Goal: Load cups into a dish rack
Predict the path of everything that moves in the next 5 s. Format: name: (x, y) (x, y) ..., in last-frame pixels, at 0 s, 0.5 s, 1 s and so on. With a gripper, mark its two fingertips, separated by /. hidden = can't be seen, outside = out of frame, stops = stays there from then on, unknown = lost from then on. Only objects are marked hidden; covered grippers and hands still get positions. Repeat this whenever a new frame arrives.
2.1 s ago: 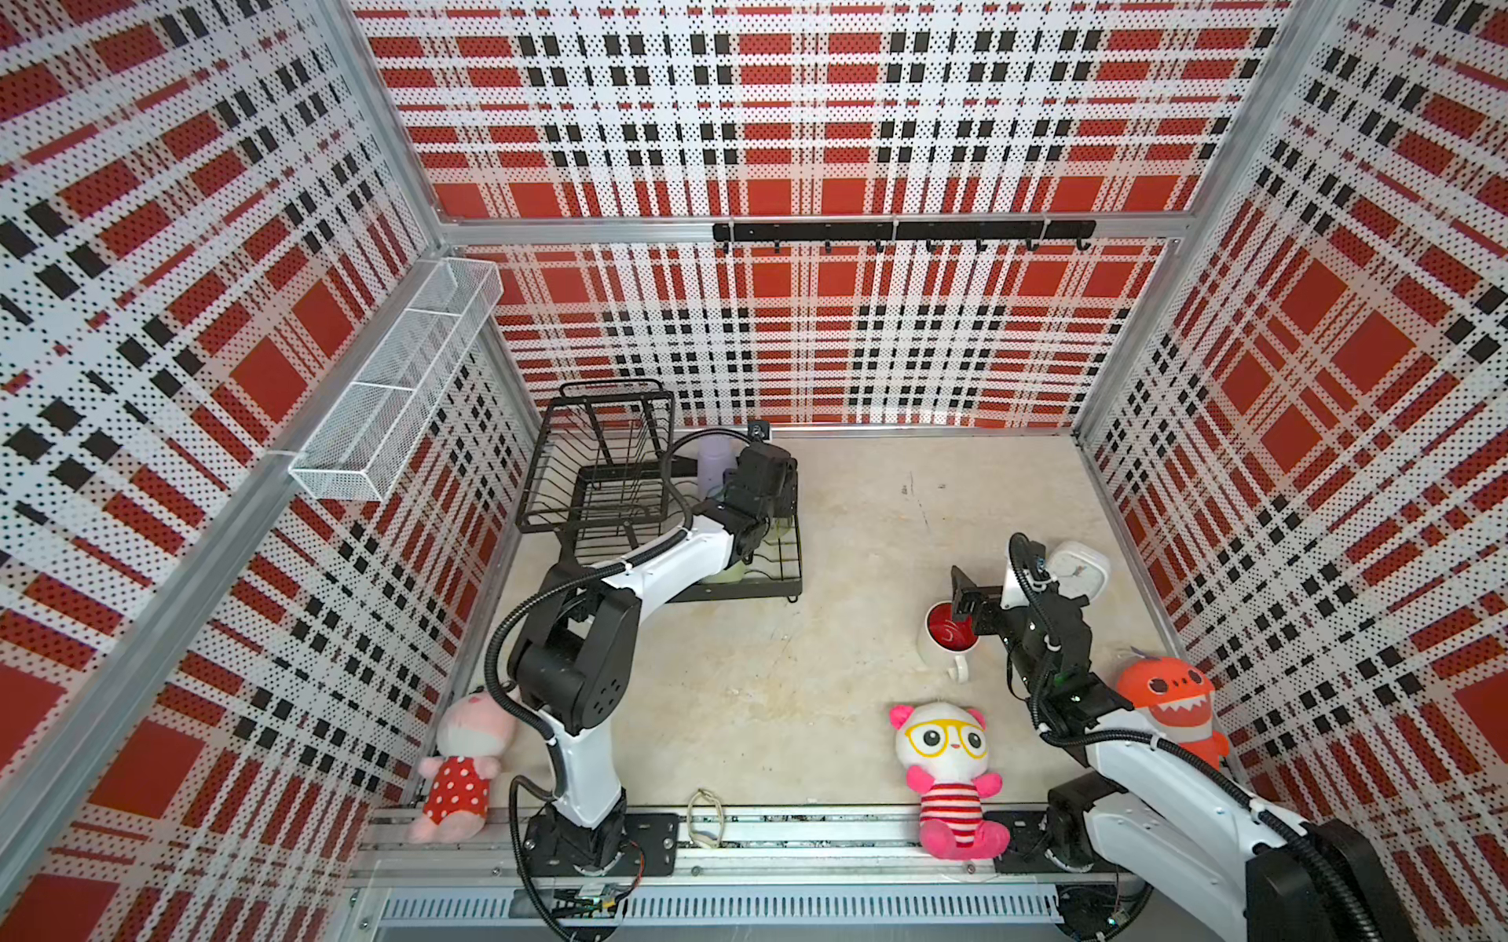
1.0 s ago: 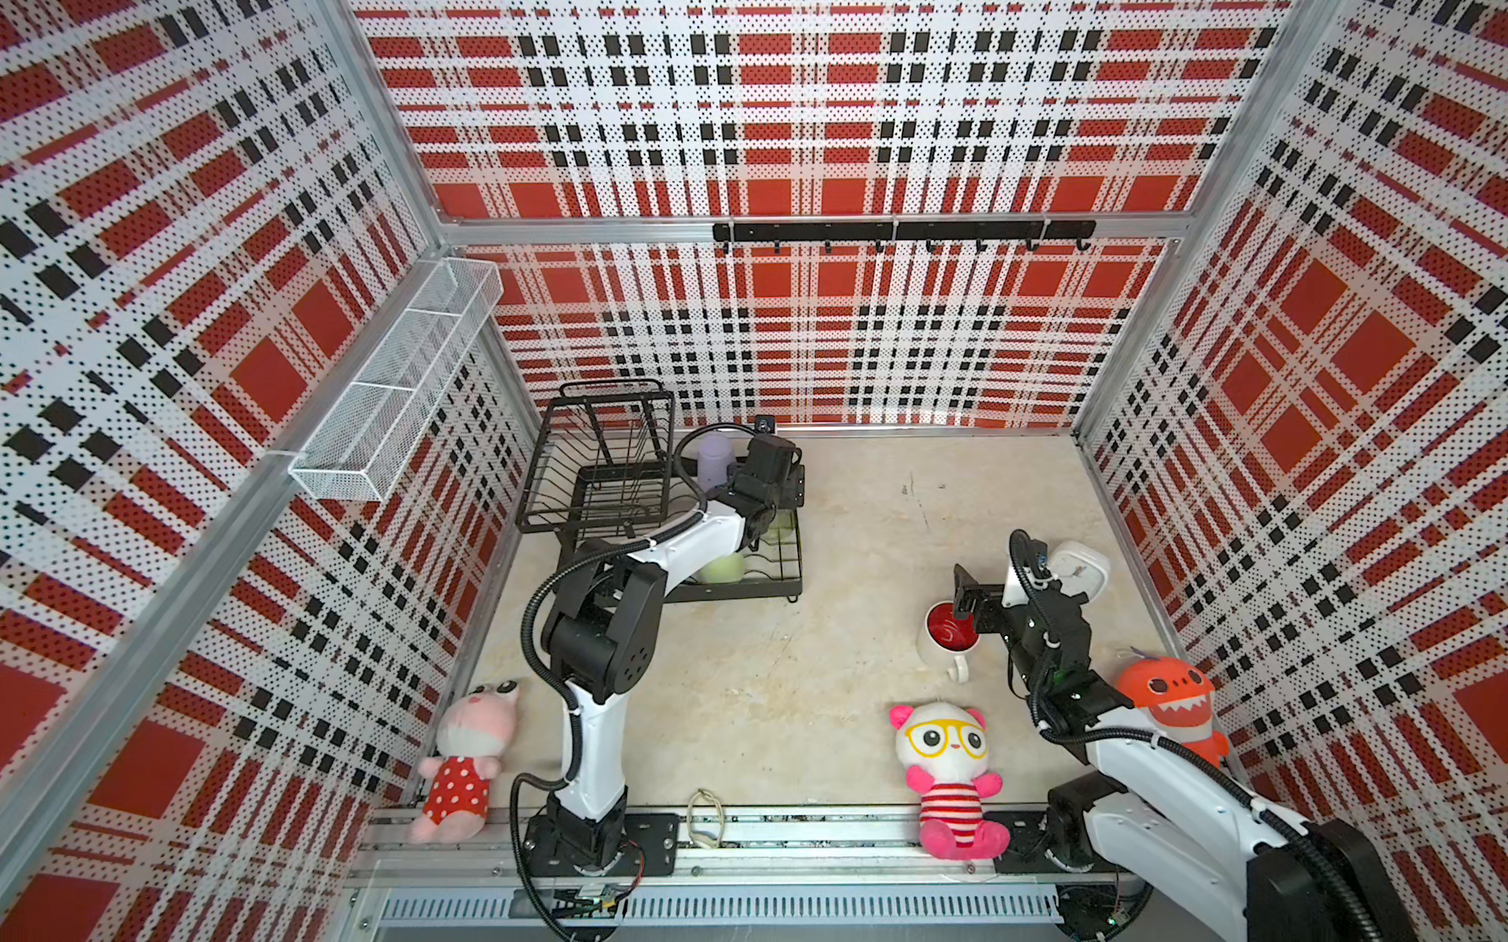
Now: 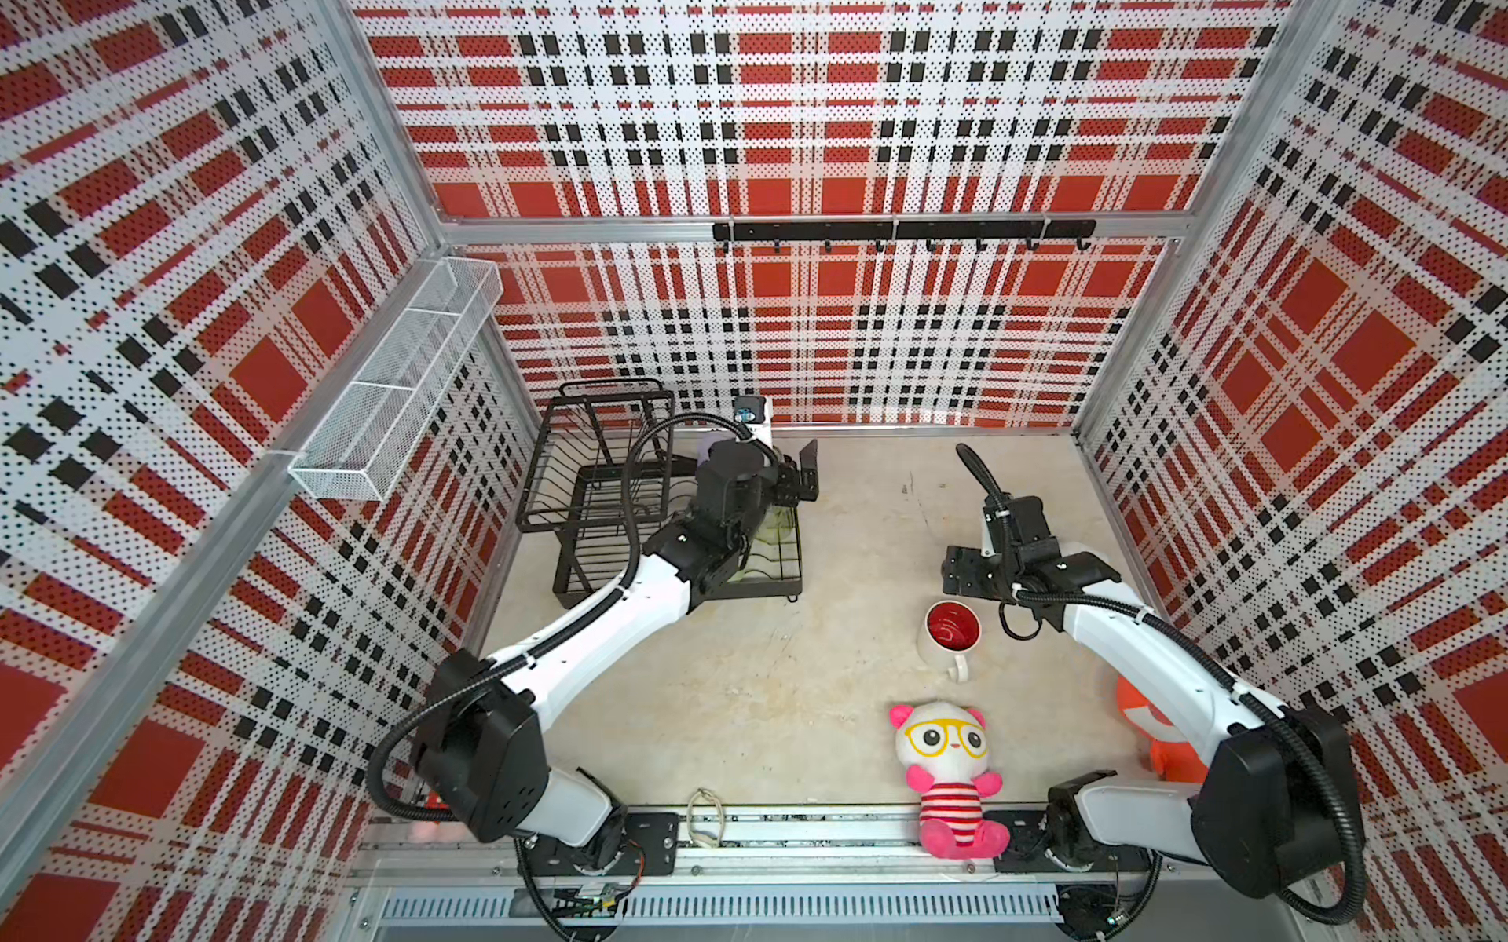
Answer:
white mug with red interior: (947, 636) (947, 636) (946, 632) (938, 597) (931, 513) (938, 463) (929, 452) (918, 461) (904, 466) (897, 468) (882, 476)
robot's left gripper: (750, 439)/(813, 445) (762, 437)/(817, 448) (773, 433)/(828, 447) (774, 431)/(825, 441) (785, 421)/(830, 430) (817, 412)/(843, 422) (868, 432)/(871, 435) (883, 447)/(887, 444) (897, 448)/(907, 442) (890, 448)/(902, 440) (867, 459)/(882, 447)
robot's right gripper: (945, 569)/(994, 576) (947, 604)/(994, 610) (964, 628)/(974, 629) (968, 597)/(975, 597) (952, 507)/(957, 508) (964, 458)/(968, 459) (931, 446)/(932, 445) (918, 453)/(917, 452) (905, 459)/(905, 459) stops

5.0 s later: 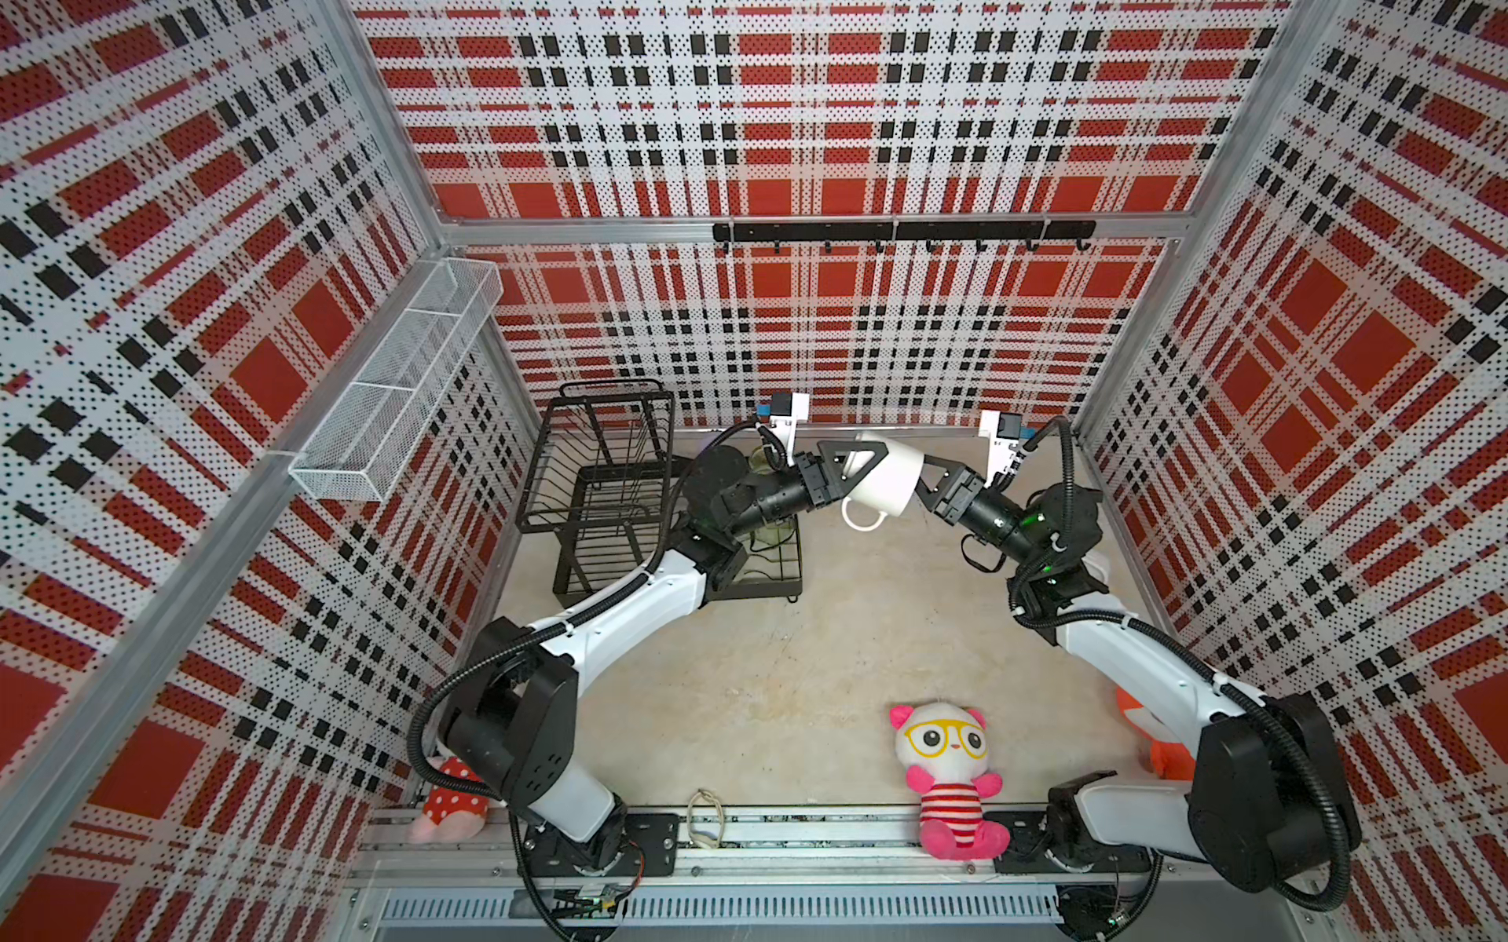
white mug with red interior: (884, 476) (858, 478) (819, 489) (780, 505) (765, 515) (761, 529) (768, 543) stops
robot's left gripper: (869, 459)/(883, 448) (843, 461)/(858, 447) (795, 470)/(832, 461) (751, 492)/(801, 489) (747, 504)/(797, 513) (741, 509)/(788, 524) (754, 518)/(800, 535) (755, 523)/(800, 540) (752, 519)/(803, 538) (755, 503)/(809, 522) (719, 444)/(786, 456)
robot's right gripper: (899, 454)/(903, 455) (898, 458)/(906, 461) (918, 474)/(951, 480) (945, 521)/(997, 526) (961, 518)/(1019, 524) (961, 506)/(1021, 512) stops

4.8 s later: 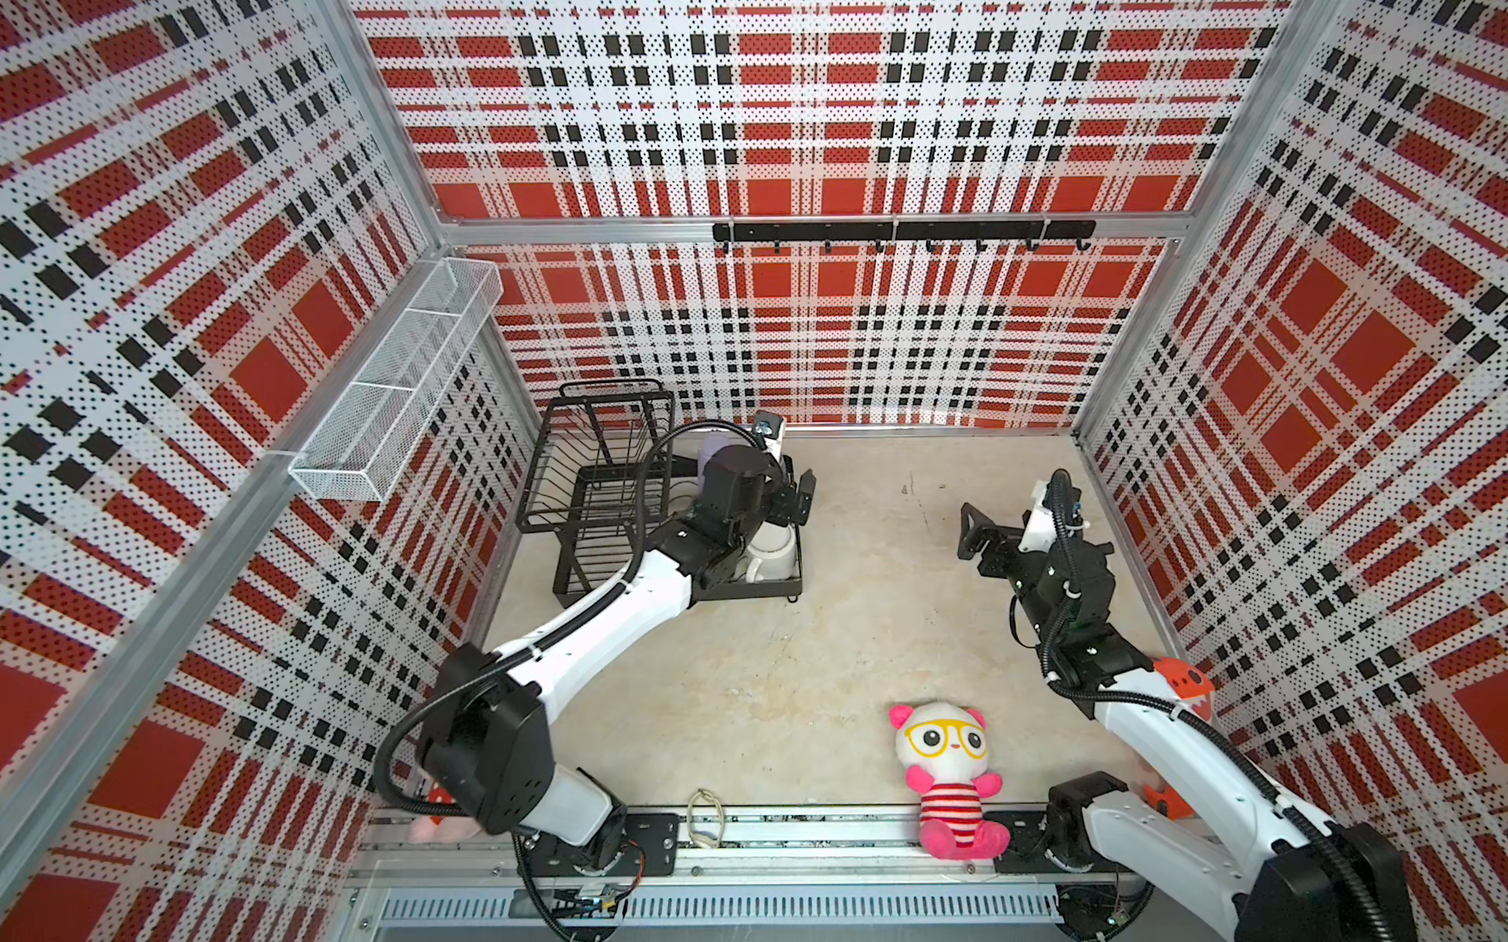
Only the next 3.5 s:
robot's left gripper: (748, 456)/(809, 475) (667, 504)/(738, 506) (606, 592)/(667, 568) (550, 595)/(611, 566) (560, 578)/(622, 560) (570, 566)/(631, 552) stops
robot's right gripper: (966, 506)/(1025, 515) (970, 540)/(1034, 536) (984, 537)/(1051, 539) (995, 545)/(1061, 552) stops

